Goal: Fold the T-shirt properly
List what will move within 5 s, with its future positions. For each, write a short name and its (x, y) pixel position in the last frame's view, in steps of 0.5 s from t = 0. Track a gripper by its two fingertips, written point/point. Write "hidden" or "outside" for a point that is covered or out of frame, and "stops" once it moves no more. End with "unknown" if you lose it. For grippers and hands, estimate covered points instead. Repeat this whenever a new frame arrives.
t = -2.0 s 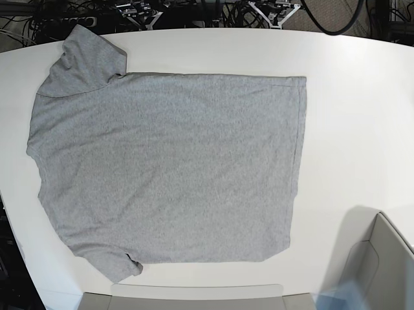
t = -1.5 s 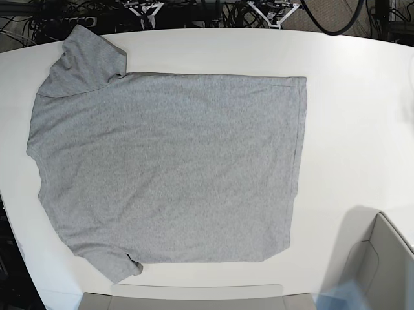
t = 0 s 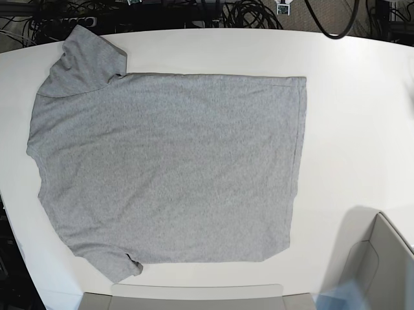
robot's left gripper: outside outside (320, 28)/(319, 28) (316, 72)/(316, 72) (274, 100)/(274, 99) (271, 98)/(271, 98) (270, 97)/(269, 97) (283, 91)/(271, 91) (311, 92)/(299, 97) (302, 81)/(291, 84) (296, 87)/(295, 87)
robot's right gripper: outside outside (97, 21)/(97, 21) (91, 78)/(91, 78) (87, 95)/(87, 96) (53, 71)/(45, 67) (60, 58)/(54, 54) (76, 62)/(69, 60) (78, 64)/(71, 62) (79, 63)/(72, 61) (76, 61)/(76, 61)

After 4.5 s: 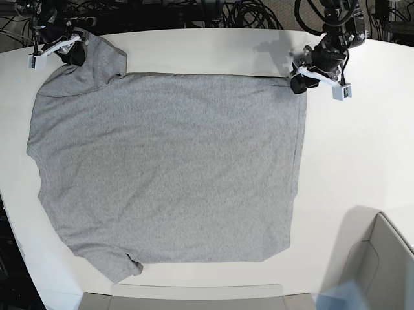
grey T-shirt: (162, 163) (162, 163) (166, 167) (170, 172) (173, 177) (174, 183) (174, 187) (175, 191) stops
robot's left gripper: (302, 81)/(291, 84) (296, 87)/(295, 87) (313, 87)/(312, 87) (316, 113)/(315, 113) (312, 128)/(311, 128) (311, 147)/(310, 147) (310, 161)/(310, 161) (308, 170)/(307, 170) (309, 164)/(304, 168) (315, 170)/(309, 175) (311, 150)/(303, 154)
robot's right gripper: (79, 63)/(72, 61) (76, 61)/(76, 61) (60, 78)/(59, 78) (56, 99)/(55, 99) (46, 126)/(45, 126) (62, 144)/(61, 144) (59, 172)/(58, 172) (64, 185)/(63, 185) (75, 198)/(66, 198) (52, 173)/(43, 171) (40, 137)/(33, 133)

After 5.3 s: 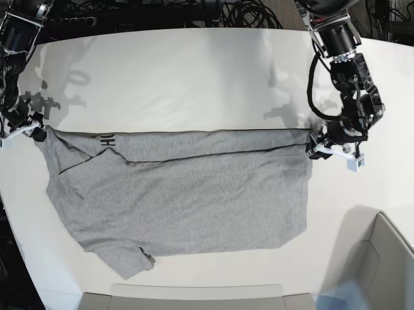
grey T-shirt: (175, 192) (175, 192) (177, 190) (188, 177) (198, 163) (209, 143) (218, 127) (218, 127) (218, 127) (221, 120) (221, 118)
robot's left gripper: (312, 149)/(304, 154) (321, 147)/(312, 153) (307, 142)/(298, 147) (297, 139)/(296, 140) (328, 108)/(327, 109) (353, 82)/(352, 82) (362, 95)/(356, 97) (367, 112)/(361, 114) (341, 130)/(336, 132) stops
robot's right gripper: (43, 139)/(36, 135) (46, 145)/(40, 140) (46, 144)/(40, 140) (48, 140)/(47, 139) (61, 107)/(60, 107) (76, 70)/(75, 70) (81, 80)/(71, 82) (54, 136)/(44, 137) (103, 182)/(93, 184) (121, 123)/(111, 126) (113, 195)/(104, 196)

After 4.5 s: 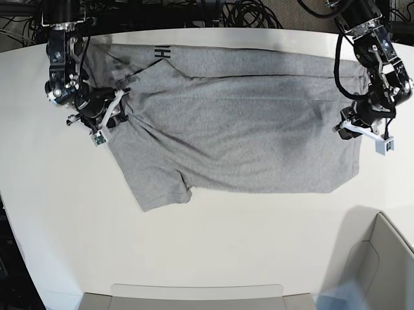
grey T-shirt: (221, 120) (221, 118) (221, 118) (222, 117) (222, 117) (223, 116) (224, 114) (224, 109) (224, 103) (223, 98) (221, 93)
robot's left gripper: (343, 130)/(337, 131) (341, 132)/(335, 134) (341, 135)/(335, 137) (355, 191)/(346, 195) (344, 174)/(334, 177) (339, 173)/(338, 173) (350, 174)/(349, 174) (356, 160)/(355, 160) (356, 147)/(355, 147) (361, 133)/(360, 133) (366, 113)/(365, 113)
robot's right gripper: (121, 123)/(111, 126) (113, 195)/(104, 196) (141, 189)/(132, 190) (160, 183)/(151, 185) (154, 181)/(145, 183) (148, 182)/(147, 182) (154, 182)/(154, 182) (143, 181)/(142, 181) (138, 166)/(137, 166) (125, 144)/(124, 144) (123, 127)/(122, 128)

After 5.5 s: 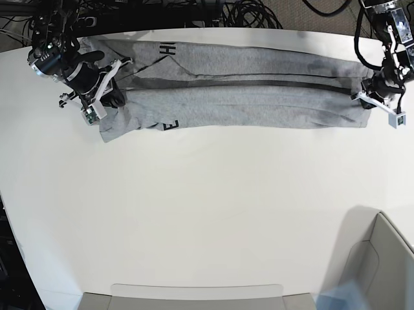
grey T-shirt: (220, 87) (219, 87) (218, 87) (218, 87) (218, 87) (218, 87) (218, 88) (219, 88) (231, 92) (230, 92) (216, 90)
robot's left gripper: (361, 100)/(360, 100) (360, 91)/(359, 92) (363, 96)/(354, 97) (380, 104)/(368, 106) (370, 100)/(360, 103) (367, 86)/(358, 90) (352, 87)/(349, 87) (361, 92)/(359, 93) (382, 104)/(380, 105) (371, 113)/(369, 113) (307, 102)/(305, 101)
robot's right gripper: (119, 104)/(118, 105) (122, 94)/(118, 95) (125, 91)/(115, 96) (125, 92)/(115, 97) (125, 93)/(115, 98) (125, 95)/(114, 100) (125, 98)/(115, 103) (125, 98)/(115, 103) (128, 100)/(118, 104) stops

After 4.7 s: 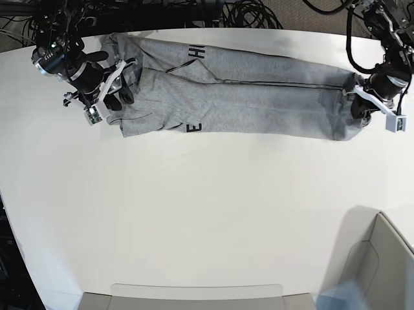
grey T-shirt: (224, 91) (210, 89) (206, 89) stops
robot's left gripper: (356, 109)/(353, 109) (295, 101)/(292, 100) (266, 99)/(264, 98) (250, 94)/(248, 94) (243, 92)/(238, 91) (245, 92)/(238, 91) (258, 97)/(254, 96) (270, 86)/(269, 86) (244, 94)/(243, 94) (215, 117)/(214, 116) (212, 123)/(211, 123)
robot's right gripper: (128, 103)/(118, 107) (129, 102)/(119, 107) (129, 101)/(119, 106) (129, 100)/(119, 105) (129, 101)/(119, 105) (129, 100)/(119, 105) (129, 100)/(119, 105) (128, 101)/(118, 106) (109, 111)/(98, 114) (87, 115)/(76, 116) (88, 114)/(78, 116)

